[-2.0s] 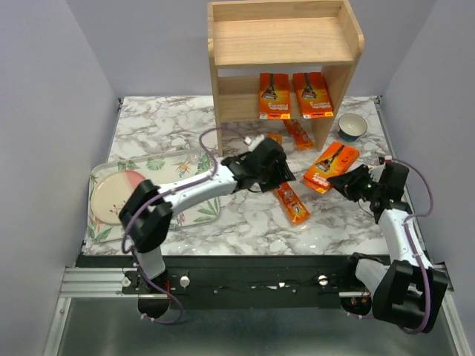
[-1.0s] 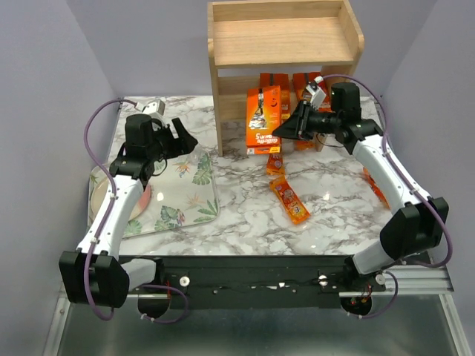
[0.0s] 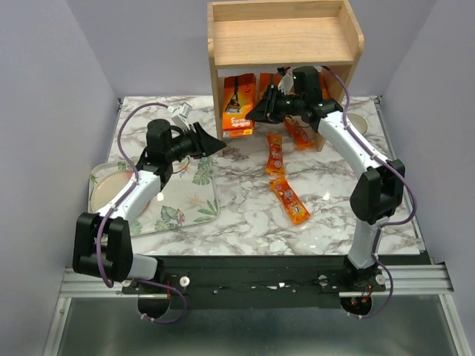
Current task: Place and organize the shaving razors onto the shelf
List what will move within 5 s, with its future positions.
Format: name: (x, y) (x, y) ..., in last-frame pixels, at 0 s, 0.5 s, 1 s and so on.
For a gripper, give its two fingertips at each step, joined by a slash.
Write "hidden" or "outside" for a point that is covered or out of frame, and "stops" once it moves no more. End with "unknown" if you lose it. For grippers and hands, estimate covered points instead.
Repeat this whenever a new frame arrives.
orange Gillette razor box: (239, 105) (235, 101) (235, 102) (237, 104) (237, 105) (237, 104) (235, 96) stops
robot's left gripper: (220, 144)/(225, 143) (224, 143)/(230, 143) (223, 144)/(229, 144) (223, 143)/(229, 143) (223, 138)/(232, 136) (229, 124)/(231, 122) (225, 114)/(225, 114) (220, 117)/(221, 115) (214, 128)/(220, 119) (207, 144)/(220, 136) (206, 157)/(221, 154)
robot's right gripper: (246, 117)/(250, 119) (240, 108)/(247, 111) (239, 106)/(249, 110) (243, 111)/(255, 112) (244, 110)/(255, 111) (244, 110)/(255, 111) (240, 107)/(250, 108) (237, 106)/(248, 107) (237, 105)/(249, 107) (259, 117)/(274, 114) (275, 185)/(288, 179)

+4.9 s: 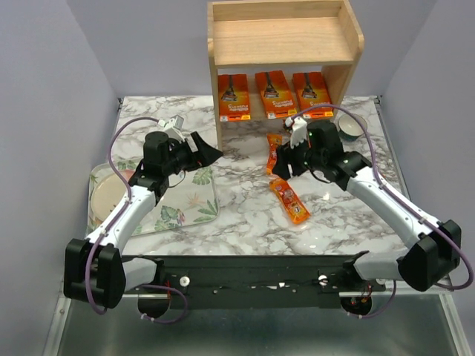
orange razor pouch: (289, 200) (289, 200) (291, 201) (294, 202) (287, 179) (302, 79) (330, 27) (330, 22) (331, 26) stops
robot's left gripper: (206, 157)/(221, 153) (202, 166)/(217, 161) (197, 167)/(210, 161) (197, 167)/(211, 161) (196, 166)/(210, 160) (193, 160)/(208, 154) (182, 161)/(198, 154) (184, 162)/(198, 154) (186, 161)/(199, 152) (186, 153)/(200, 146) (187, 155)/(201, 148)
robot's right gripper: (272, 170)/(285, 162) (277, 199)/(292, 195) (281, 203)/(294, 200) (287, 208)/(296, 205) (281, 179)/(281, 179) (305, 74)/(305, 74) (335, 22)/(335, 22) (328, 27)/(333, 27) (322, 30)/(333, 30) outside/(391, 1) (367, 164)/(383, 164)

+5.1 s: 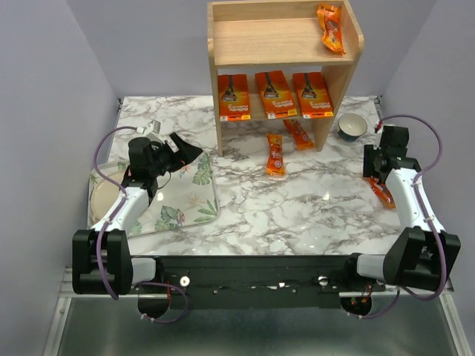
orange razor pouch: (381, 188) (381, 188) (382, 187) (384, 190) (383, 192) (359, 196) (302, 198) (283, 210) (284, 217) stops
robot's left gripper: (187, 156)/(201, 149) (186, 158)/(201, 152) (186, 161)/(201, 156) (186, 161)/(201, 155) (186, 161)/(200, 155) (186, 154)/(201, 149) (207, 163)/(222, 162) (252, 195)/(263, 197) (275, 196)/(275, 196) (273, 188)/(273, 189) (249, 172)/(250, 172)
robot's right gripper: (370, 171)/(387, 172) (375, 177)/(390, 176) (376, 175)/(383, 174) (380, 181)/(391, 180) (380, 191)/(390, 190) (369, 195)/(370, 195) (299, 189)/(300, 189) (286, 214)/(286, 215) (289, 211)/(294, 215) (289, 195)/(297, 194) (284, 219)/(290, 219)

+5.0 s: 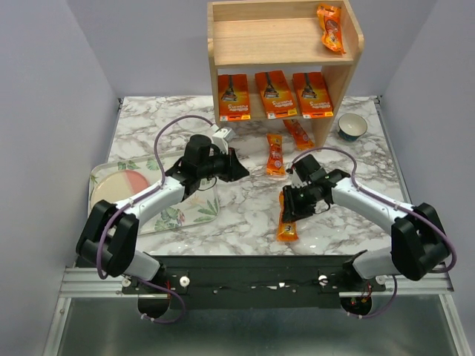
orange razor pouch: (288, 216) (291, 218) (288, 189) (306, 90) (298, 37) (287, 27) (294, 22) (305, 28) (301, 30) stops
robot's left gripper: (248, 172)/(249, 172) (235, 167)/(236, 168) (231, 164)/(233, 164) (230, 147)/(232, 148) (227, 156)/(229, 156) (222, 160)/(225, 161) stops
robot's right gripper: (283, 220)/(291, 220) (283, 225)/(292, 225) (288, 197)/(288, 197) (301, 102)/(301, 102) (300, 49)/(300, 49) (291, 43)/(292, 43) (292, 38)/(298, 37) (288, 33)/(301, 30) (306, 9)/(331, 6) (290, 31)/(296, 30) (286, 30)/(294, 28)

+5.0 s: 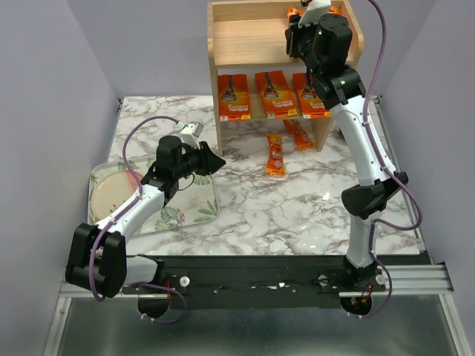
robot's left gripper: (221, 160)/(225, 161) (216, 157)/(228, 159) (212, 157)/(225, 158) (199, 157)/(213, 157) (194, 163)/(208, 162) (193, 163)/(207, 161) (193, 163)/(206, 161) (235, 175)/(247, 174) (255, 164)/(266, 156) (269, 171)/(276, 167) (261, 182)/(267, 178)
robot's right gripper: (286, 30)/(294, 28) (322, 43)/(351, 36) (279, 157)/(298, 153) (265, 177)/(284, 179) (266, 172)/(284, 175) (270, 173)/(283, 176) (275, 173)/(275, 173) (270, 174)/(282, 175) (281, 183)/(295, 183) (290, 186)/(304, 185) (288, 185)/(302, 184)

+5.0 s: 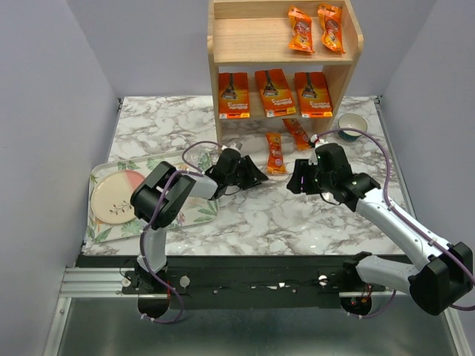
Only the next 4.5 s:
orange razor pouch: (275, 154) (276, 156) (270, 171) (254, 199) (252, 205) (257, 211) (271, 214) (260, 209) stops
robot's left gripper: (261, 182)/(267, 178) (274, 167)/(275, 167) (270, 188)/(270, 188) (253, 212)/(253, 212) (250, 213)/(250, 213) (259, 217)/(259, 217) (242, 210)/(246, 227) (216, 167)/(233, 179) (203, 170)/(222, 177) (199, 171)/(218, 175)
robot's right gripper: (288, 185)/(302, 184) (290, 183)/(304, 182) (286, 173)/(299, 167) (281, 182)/(284, 165) (286, 192)/(289, 176) (284, 191)/(286, 174) (288, 201)/(287, 183) (284, 206)/(277, 192) (276, 212)/(271, 200) (275, 208)/(273, 198)

